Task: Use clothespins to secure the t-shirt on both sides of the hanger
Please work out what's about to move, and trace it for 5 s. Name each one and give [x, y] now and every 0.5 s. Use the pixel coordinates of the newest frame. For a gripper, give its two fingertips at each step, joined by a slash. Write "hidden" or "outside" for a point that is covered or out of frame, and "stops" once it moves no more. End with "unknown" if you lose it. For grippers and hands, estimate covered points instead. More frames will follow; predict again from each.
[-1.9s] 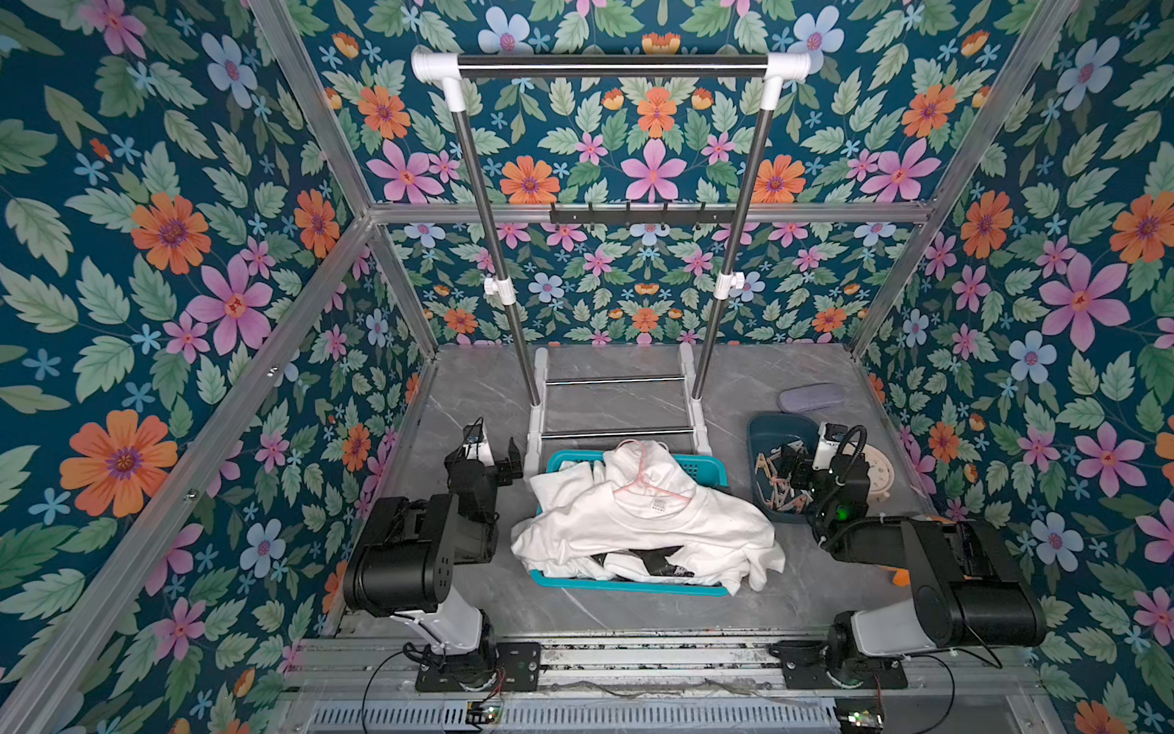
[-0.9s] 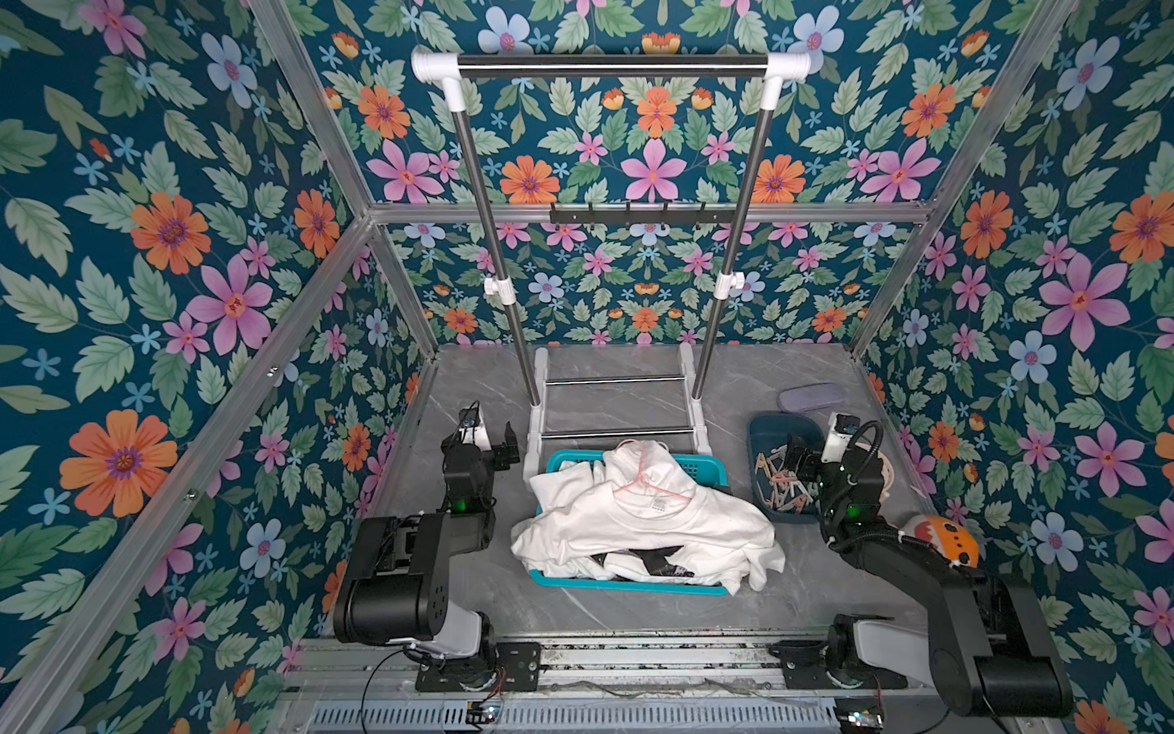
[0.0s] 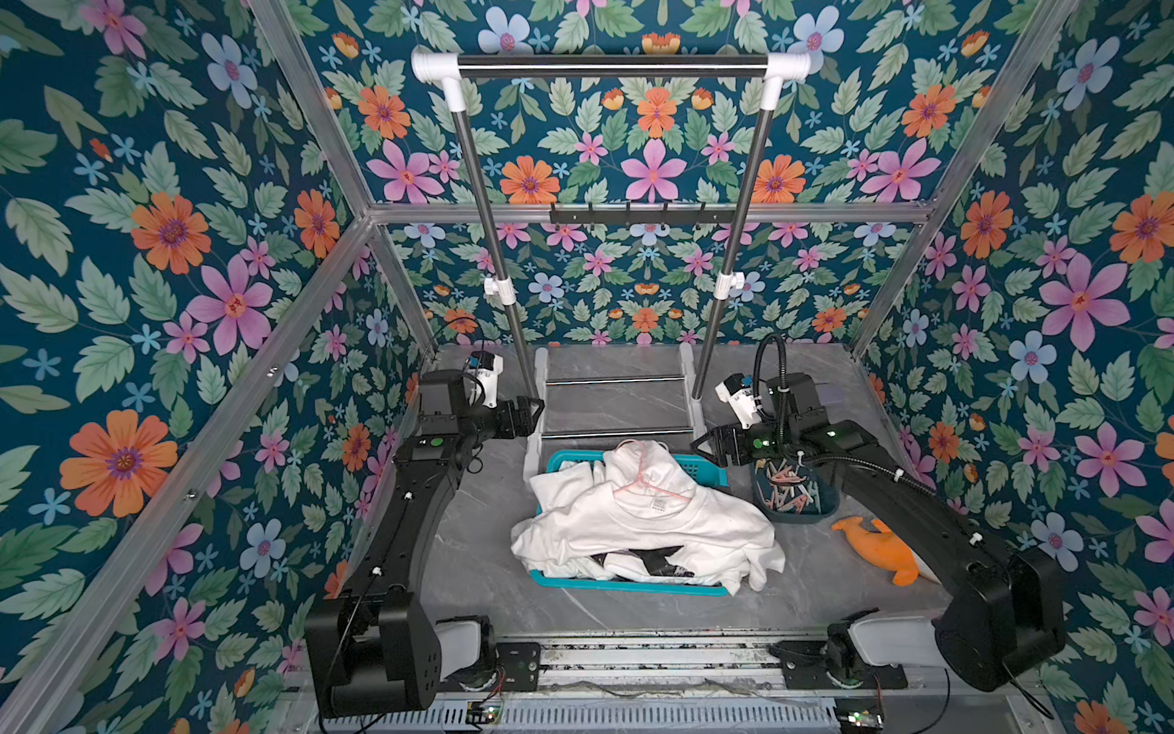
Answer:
pink wire hanger: [642, 490] [642, 490] [642, 490] [642, 490] [640, 490] [638, 488] [639, 483] [645, 464] [644, 445] [644, 438] [643, 432]
robot's left gripper: [508, 403]/[543, 404] [527, 425]/[558, 424] [537, 427]/[567, 427] [542, 429]/[572, 429] [544, 428]/[574, 428] [550, 428]/[579, 429] [578, 428]/[602, 436] [596, 434]/[612, 449] [594, 450]/[612, 471] stops
robot's right gripper: [692, 448]/[716, 441] [673, 481]/[684, 477] [661, 485]/[668, 482] [660, 490]/[666, 488] [660, 496]/[664, 495] [658, 495]/[661, 495] [660, 489]/[660, 489] [674, 470]/[674, 469] [671, 452]/[672, 452] [676, 441]/[677, 440] [673, 437]/[673, 436]

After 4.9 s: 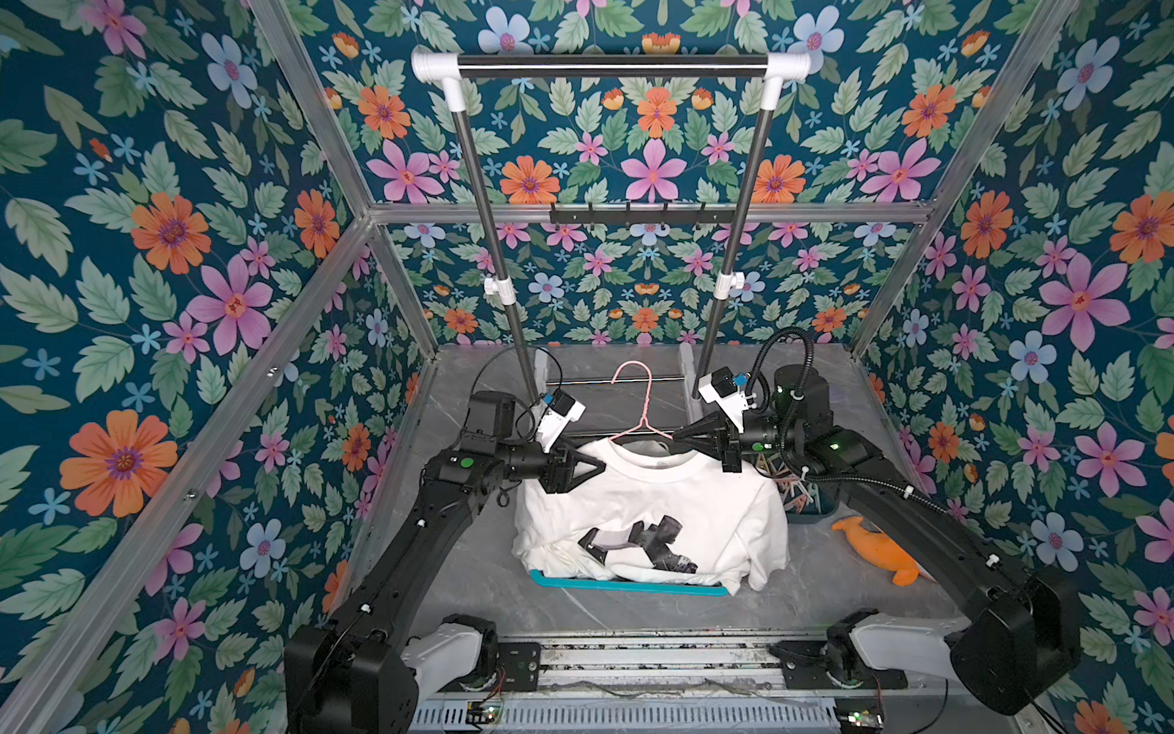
robot's left gripper: [595, 454]/[606, 467] [593, 454]/[605, 465] [581, 445]/[596, 457] stops
robot's right gripper: [674, 437]/[674, 436] [672, 434]/[674, 424] [695, 417]/[724, 401] [771, 424]/[809, 439] [785, 458]/[816, 483] [789, 467]/[814, 495] [788, 466]/[807, 493] [787, 467]/[806, 491] [789, 465]/[803, 483] stops

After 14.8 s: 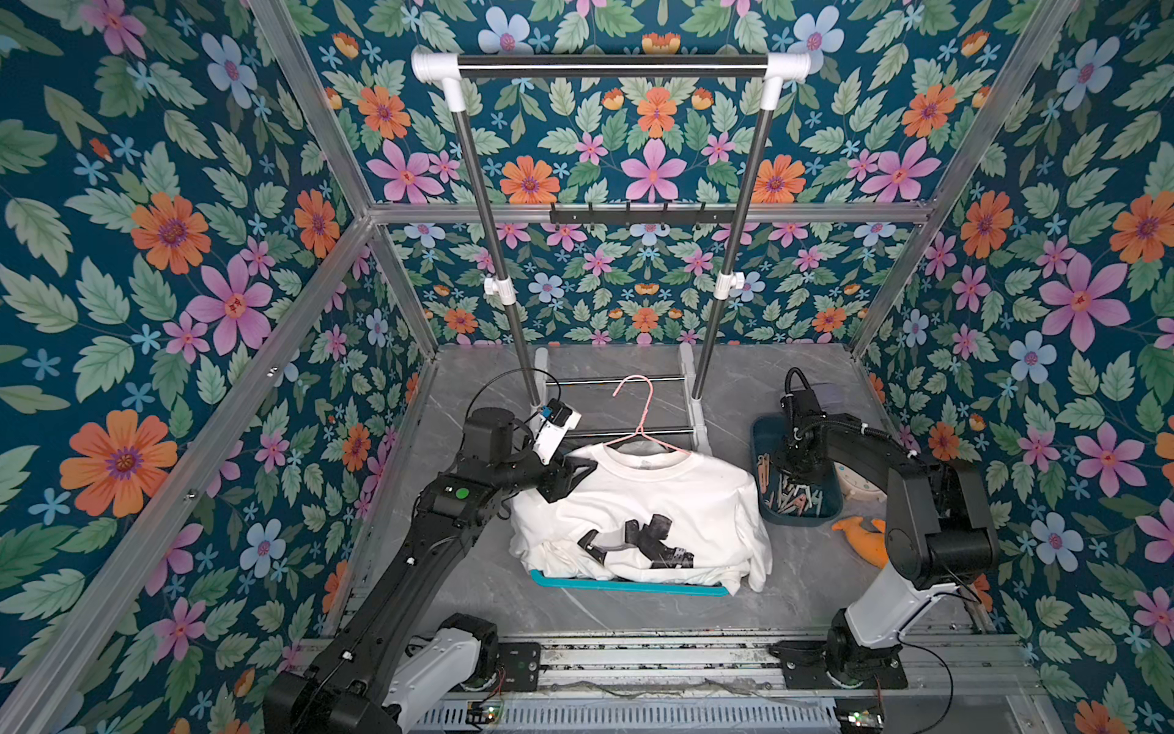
beige clothespin: [789, 477] [791, 465] [787, 445] [771, 428] [750, 417] [737, 421] [731, 430] [727, 435] [722, 432] stops
robot's left gripper: [583, 451]/[598, 466] [584, 449]/[599, 463] [588, 442]/[603, 456] [592, 435]/[606, 449] [593, 433]/[607, 448] [593, 429]/[606, 444] [590, 427]/[603, 443] [586, 426]/[598, 442] stops
robot's right gripper: [787, 472]/[798, 477] [792, 459]/[803, 464] [785, 432]/[797, 436] [771, 409]/[778, 410] [747, 403]/[751, 402] [734, 416]/[737, 413] [728, 423]/[730, 420] [725, 431]/[726, 427] [724, 433]/[732, 415] [744, 420]/[766, 416] [718, 431]/[731, 411]

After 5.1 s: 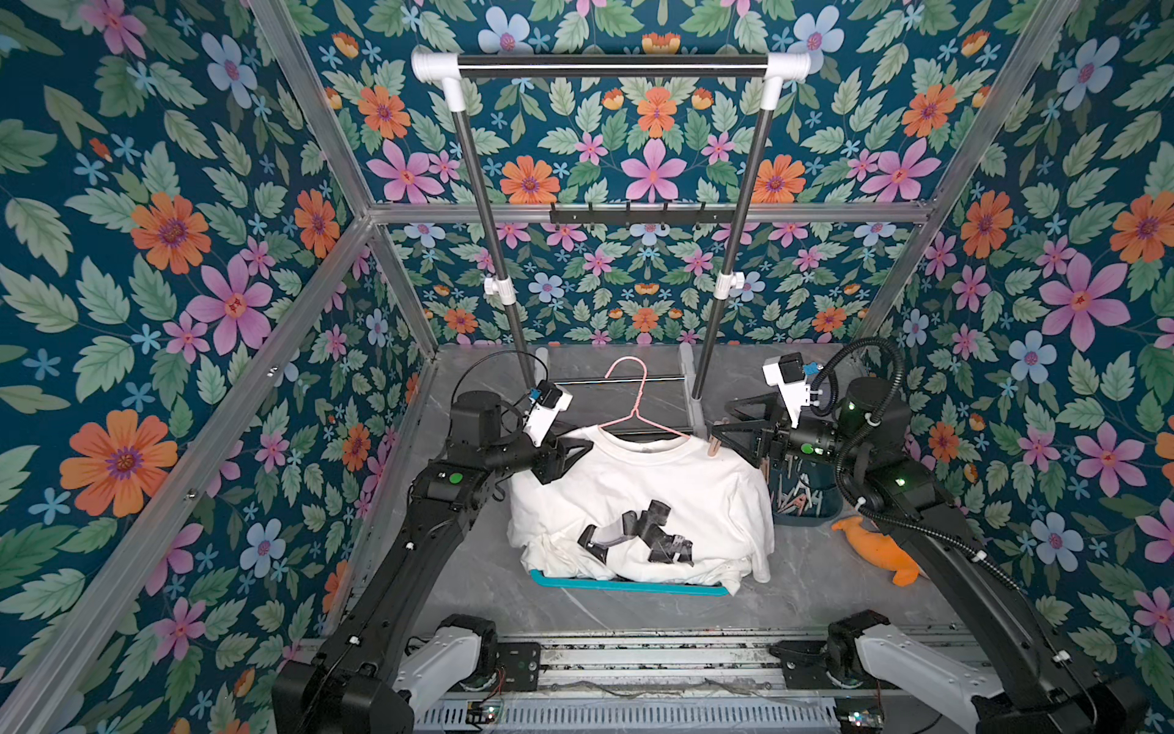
white t-shirt with black print: [642, 508] [646, 510] [648, 508] [649, 507] [650, 507] [653, 497] [656, 497] [655, 493] [645, 487] [640, 483] [637, 483]
pink wire hanger: [635, 422] [649, 426] [651, 424] [651, 422] [655, 418] [669, 400] [674, 399] [671, 392] [652, 377] [639, 371] [633, 374]
beige clothespin: [717, 437] [736, 444] [737, 444] [738, 443] [741, 445] [754, 429] [762, 428] [755, 413] [724, 375] [703, 356] [696, 359]
robot's left gripper: [580, 430]/[593, 445] [592, 426]/[605, 443] [595, 423]/[608, 440] [596, 421]/[608, 438] [595, 421]/[608, 439] [577, 404]/[601, 436] [579, 409]/[595, 432] [589, 424]/[591, 428] [585, 426]/[586, 427] [576, 427]/[576, 428] [571, 433]/[572, 433]
robot's right gripper: [713, 428]/[725, 407] [673, 396]/[676, 378] [652, 404]/[652, 388] [647, 407]/[647, 399] [647, 400]/[647, 399] [664, 379]/[664, 377] [673, 381]/[673, 380] [673, 374]/[673, 373] [672, 383]/[673, 352] [707, 371]/[737, 353] [762, 412]/[799, 422]

